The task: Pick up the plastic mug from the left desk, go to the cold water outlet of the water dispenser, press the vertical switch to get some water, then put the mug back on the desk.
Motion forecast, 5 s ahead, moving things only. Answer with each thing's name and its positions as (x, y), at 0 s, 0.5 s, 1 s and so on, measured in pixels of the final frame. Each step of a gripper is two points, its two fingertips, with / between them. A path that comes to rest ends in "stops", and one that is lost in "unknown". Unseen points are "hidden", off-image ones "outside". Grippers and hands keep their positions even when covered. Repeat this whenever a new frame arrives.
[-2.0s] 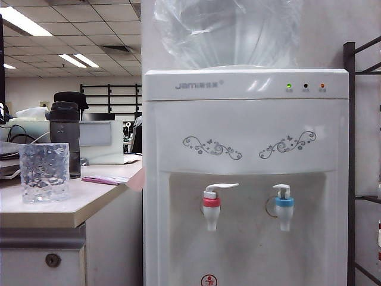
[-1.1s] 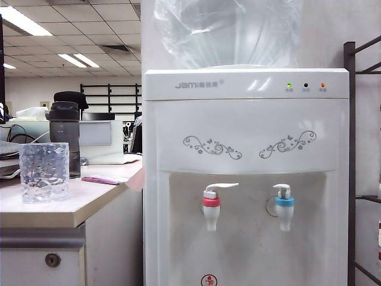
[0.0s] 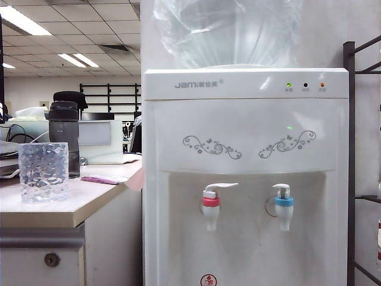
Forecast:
clear textured plastic mug: (43, 173) (43, 173) (43, 173) (43, 173) (43, 173) (43, 173) (43, 173) (48, 171) (45, 170) (36, 172) (25, 176)
robot's left gripper: outside (11, 75)/(18, 73) (1, 94)/(43, 78) (3, 119)/(42, 103) (7, 151)/(49, 141) (5, 158)/(47, 151) (11, 169)/(52, 164) (23, 168)/(39, 167) (28, 169)/(29, 169) (20, 173)/(22, 173) (0, 176)/(2, 176)

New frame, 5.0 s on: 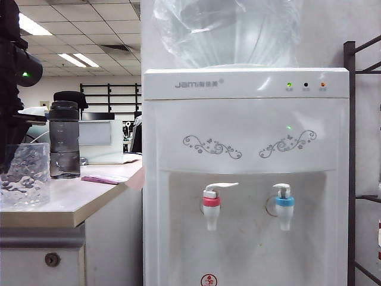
clear textured plastic mug: (24, 176) (36, 159) (33, 158) (31, 158) (33, 161) (37, 170) stops
robot's left gripper: (1, 176)/(2, 176) (24, 161)/(25, 161) (29, 158)/(29, 157) (30, 158)/(30, 158) (30, 162)/(30, 162) (37, 171)/(38, 170) (35, 172)/(41, 170) (33, 152)/(39, 151) outside/(3, 86) (10, 72)/(11, 72) (23, 62)/(24, 62)

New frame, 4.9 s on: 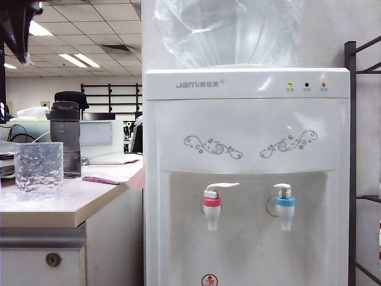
clear textured plastic mug: (37, 172) (37, 172) (37, 172) (37, 172) (37, 172) (37, 172) (37, 172) (39, 172) (40, 172) (42, 168) (72, 72)
robot's left gripper: (23, 65)/(24, 65) (19, 53)/(20, 53) (8, 60)/(9, 60) (5, 87)/(6, 87) outside outside outside/(3, 171) outside/(15, 172) (11, 172)/(15, 171) (16, 170)/(17, 169) (48, 76)/(49, 75)

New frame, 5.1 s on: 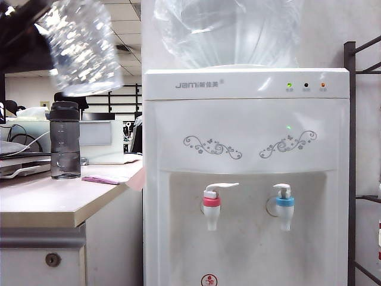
clear textured plastic mug: (80, 45) (115, 34) (158, 68) (227, 170) (282, 248) (284, 263) (284, 259) (300, 257) (299, 272) (300, 269) (300, 269)
robot's left gripper: (62, 70)/(62, 69) (104, 62)/(104, 62) (144, 72)/(145, 71) (177, 154)/(178, 154) (242, 231)/(243, 231) (242, 236)/(246, 236) (243, 236)/(245, 236) (261, 235)/(263, 235) (257, 246)/(259, 246) (255, 247)/(257, 247) (259, 243)/(260, 243)

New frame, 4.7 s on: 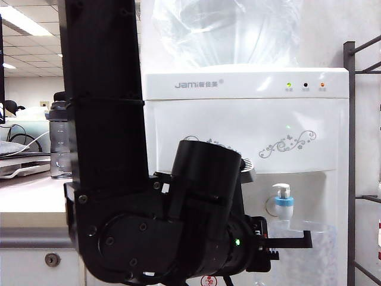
clear textured plastic mug: (301, 268) (300, 269) (300, 271) (297, 273) (291, 278) (287, 276) (286, 269) stops
robot's left gripper: (257, 243)/(259, 243) (258, 243)/(259, 243) (257, 244)/(259, 244) (256, 246)/(258, 246) (254, 251)/(256, 251) (241, 253)/(243, 253) (246, 245)/(247, 245) stops
robot's right gripper: outside outside outside outside outside outside outside (363, 6)/(363, 6) (351, 51)/(351, 51) (324, 104)/(324, 104) (311, 126)/(311, 126)

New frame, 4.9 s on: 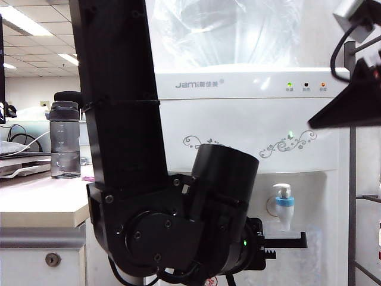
robot's right gripper: (312, 123)/(312, 123) (314, 150)/(314, 150) (304, 154)/(304, 154) (288, 157)/(288, 157) (281, 164)/(281, 164) (279, 164)/(279, 164) (279, 179)/(279, 179) (282, 183)/(282, 183) (280, 189)/(280, 189) (280, 191)/(280, 191) (280, 193)/(280, 193)

